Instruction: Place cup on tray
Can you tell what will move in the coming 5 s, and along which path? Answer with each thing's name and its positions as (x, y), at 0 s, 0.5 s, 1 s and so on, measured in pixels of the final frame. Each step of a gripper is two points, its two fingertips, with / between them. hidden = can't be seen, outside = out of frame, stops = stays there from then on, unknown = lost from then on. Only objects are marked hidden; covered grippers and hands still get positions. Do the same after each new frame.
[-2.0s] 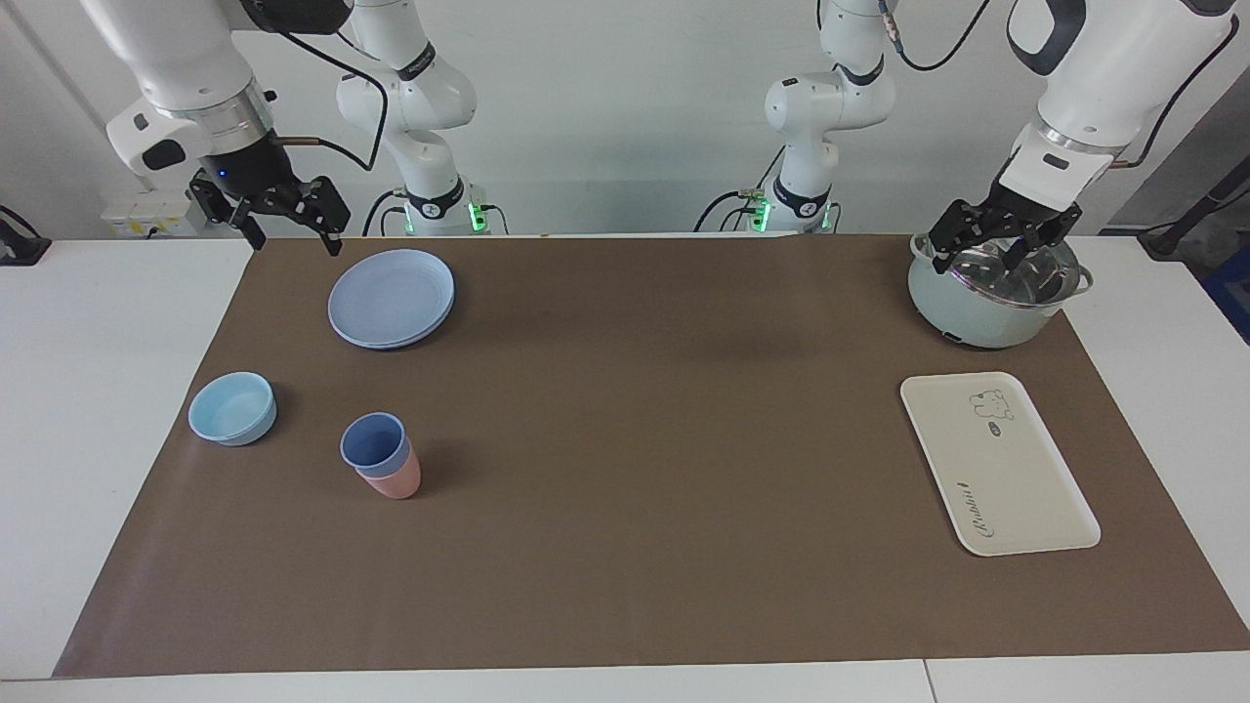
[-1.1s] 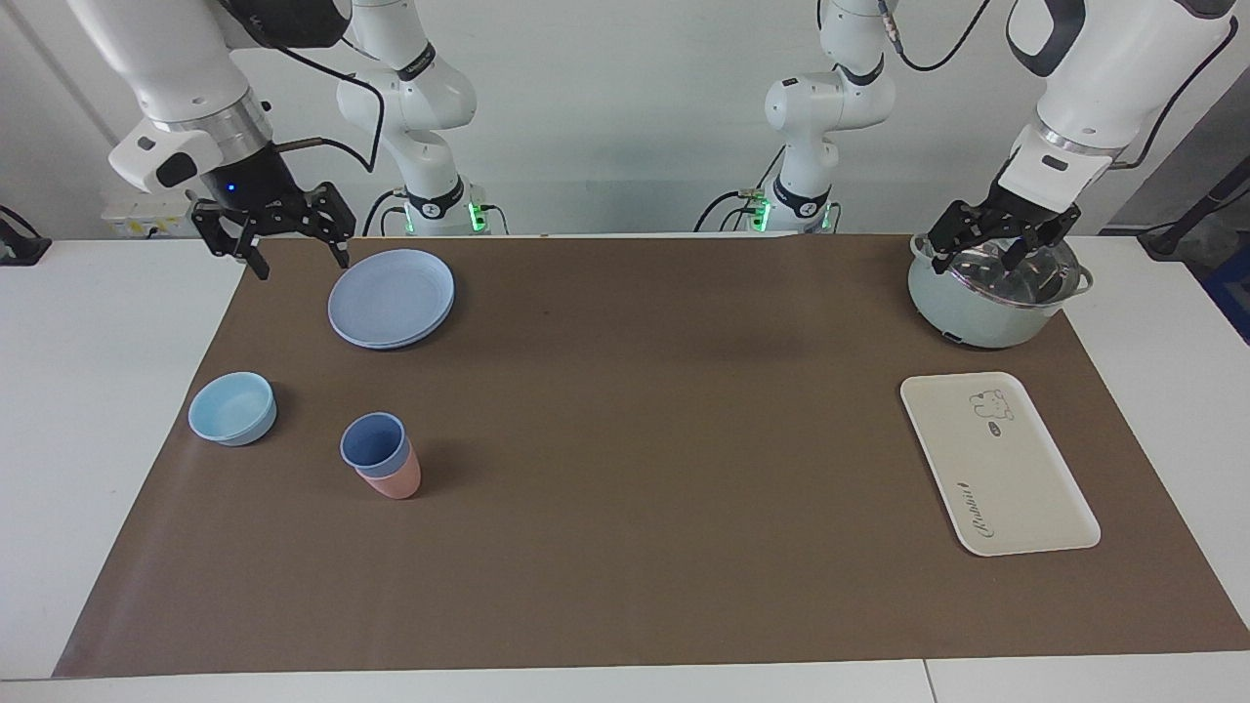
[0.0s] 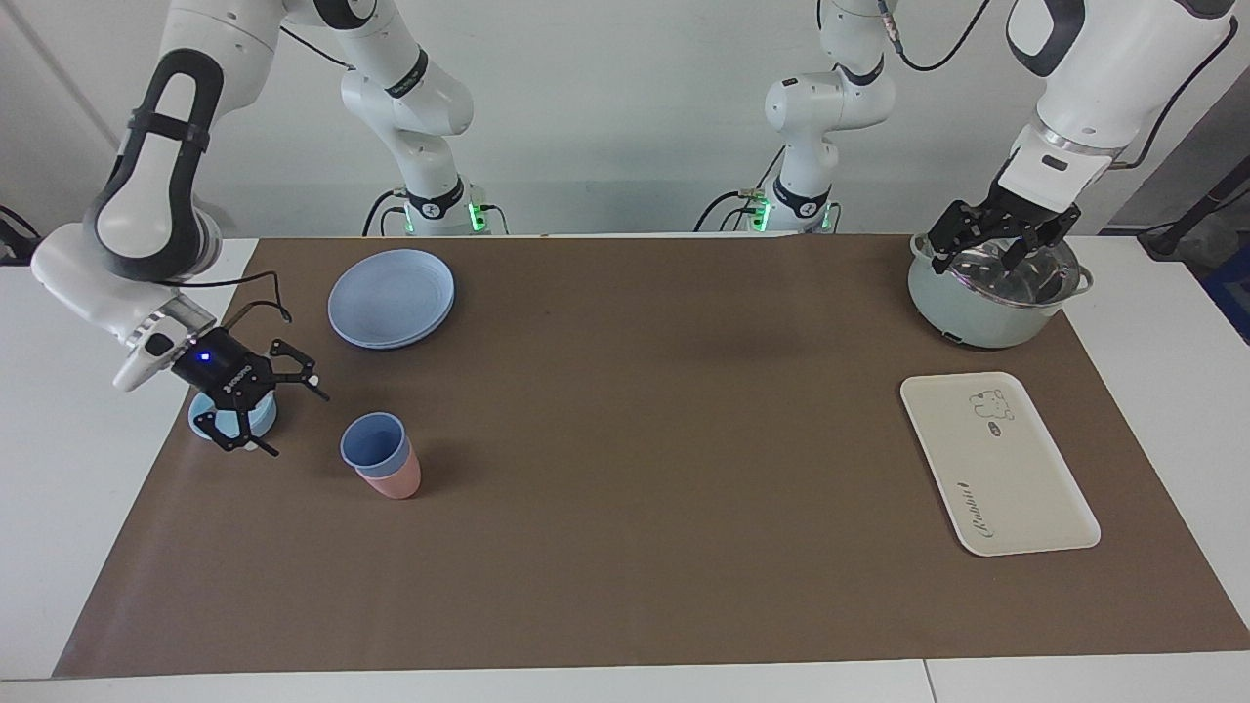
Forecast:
blue cup: (379, 451) (379, 451) (379, 451) (379, 451) (383, 449) (383, 449) (383, 449) (378, 448) (406, 409) (478, 375) (515, 334)
pink cup: (387, 465) (387, 465) (387, 465) (387, 465) (391, 463) (391, 463) (390, 463) (384, 463) (404, 426) (462, 388) (485, 344)
robot's left gripper: (941, 268)/(1007, 264) (941, 268)/(1007, 264) (935, 268)/(1001, 265) (935, 268)/(1001, 265) (936, 268)/(1002, 265) (936, 268)/(1002, 265) (936, 268)/(1002, 265) (935, 268)/(1000, 265) (888, 282)/(953, 282) (756, 298)/(807, 308) (627, 336)/(668, 347)
robot's right gripper: (280, 454)/(327, 403) (320, 477)/(359, 426) (349, 479)/(386, 428) (362, 482)/(400, 433) (375, 484)/(413, 435) (370, 487)/(410, 438) (383, 488)/(421, 440) (377, 491)/(414, 449) (394, 451)/(434, 407) (449, 418)/(487, 375) (490, 374)/(523, 333)

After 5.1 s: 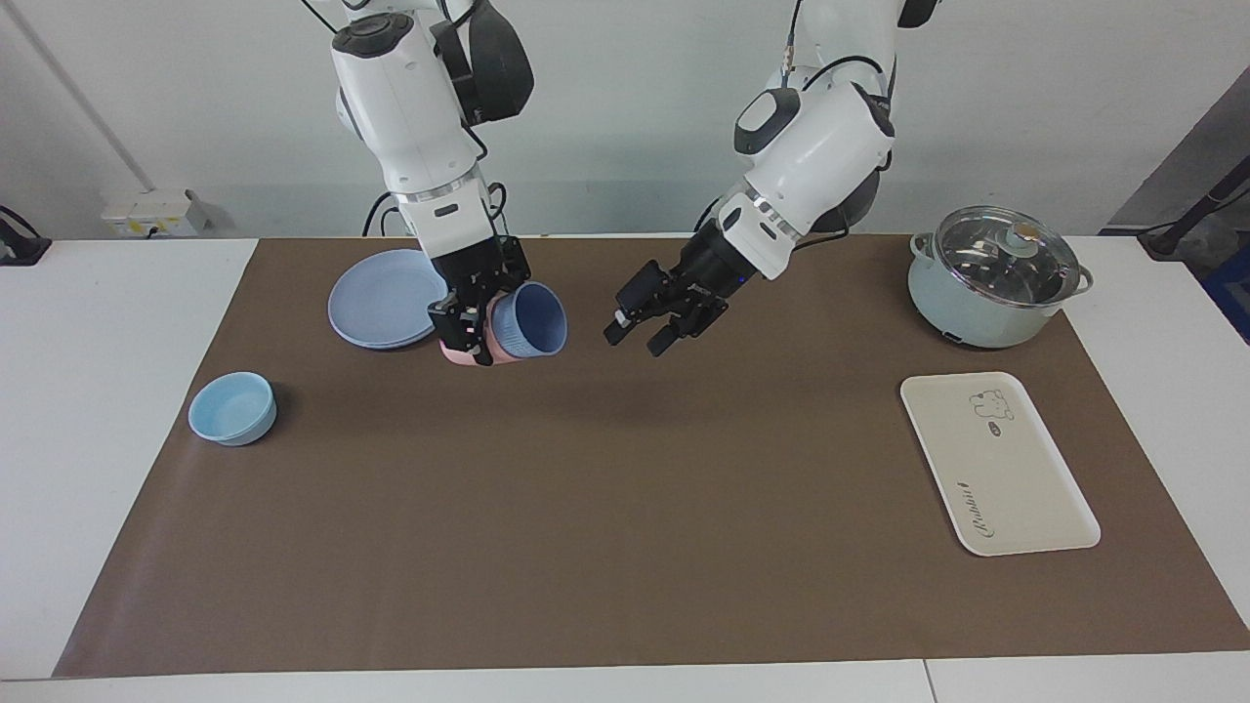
blue cup: (520, 324) (535, 323) (546, 324) (557, 320) (575, 312) (732, 344) (932, 366) (1044, 369) (1021, 409) (1005, 434) (1006, 441)
pink cup: (486, 334) (499, 333) (508, 334) (509, 335) (511, 336) (500, 348) (447, 397) (392, 466) (382, 504) stops
robot's left gripper: (614, 339)/(653, 350) (578, 327)/(613, 338) (559, 318)/(581, 326) (574, 326)/(580, 328) (604, 314)/(608, 315) (773, 335)/(777, 336) (985, 360)/(988, 361) (1105, 356)/(1109, 356) (1056, 404)/(1059, 404) (1036, 432)/(1040, 432) (1030, 412)/(1074, 417)
robot's right gripper: (487, 364)/(520, 323) (495, 362)/(528, 322) (510, 364)/(542, 326) (510, 364)/(542, 326) (515, 363)/(547, 325) (492, 371)/(529, 333) (429, 429)/(479, 385) (375, 503)/(424, 459) (369, 534)/(412, 492) (368, 529)/(411, 487) (363, 528)/(413, 481)

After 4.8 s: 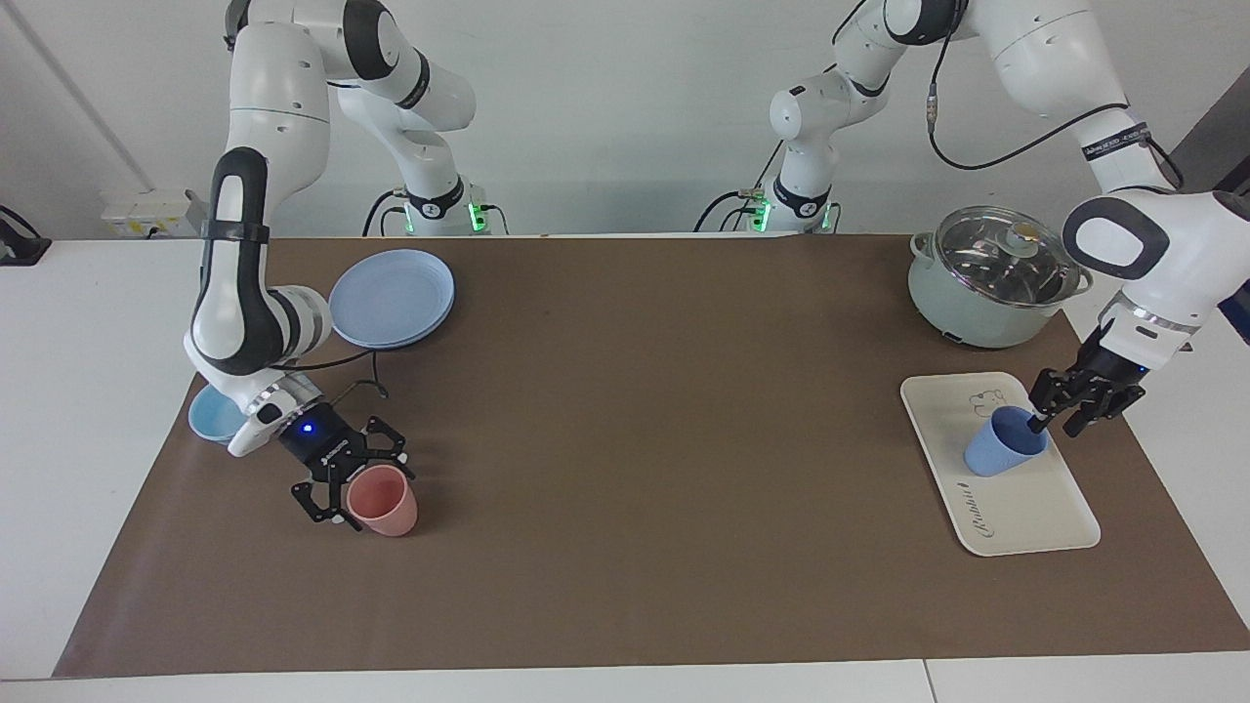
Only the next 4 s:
robot's left gripper: (1038, 429)/(1069, 432) (1002, 348)/(1064, 353) (952, 243)/(1024, 246) (925, 238)/(994, 237) (929, 259)/(999, 259) (922, 264)/(990, 265) (917, 267)/(984, 270) (922, 268)/(991, 270) (925, 248)/(995, 250)
robot's right gripper: (364, 529)/(413, 482) (347, 518)/(401, 469) (317, 460)/(376, 408) (333, 393)/(397, 351) (286, 311)/(360, 295) (277, 237)/(348, 239) (254, 231)/(326, 237) stops

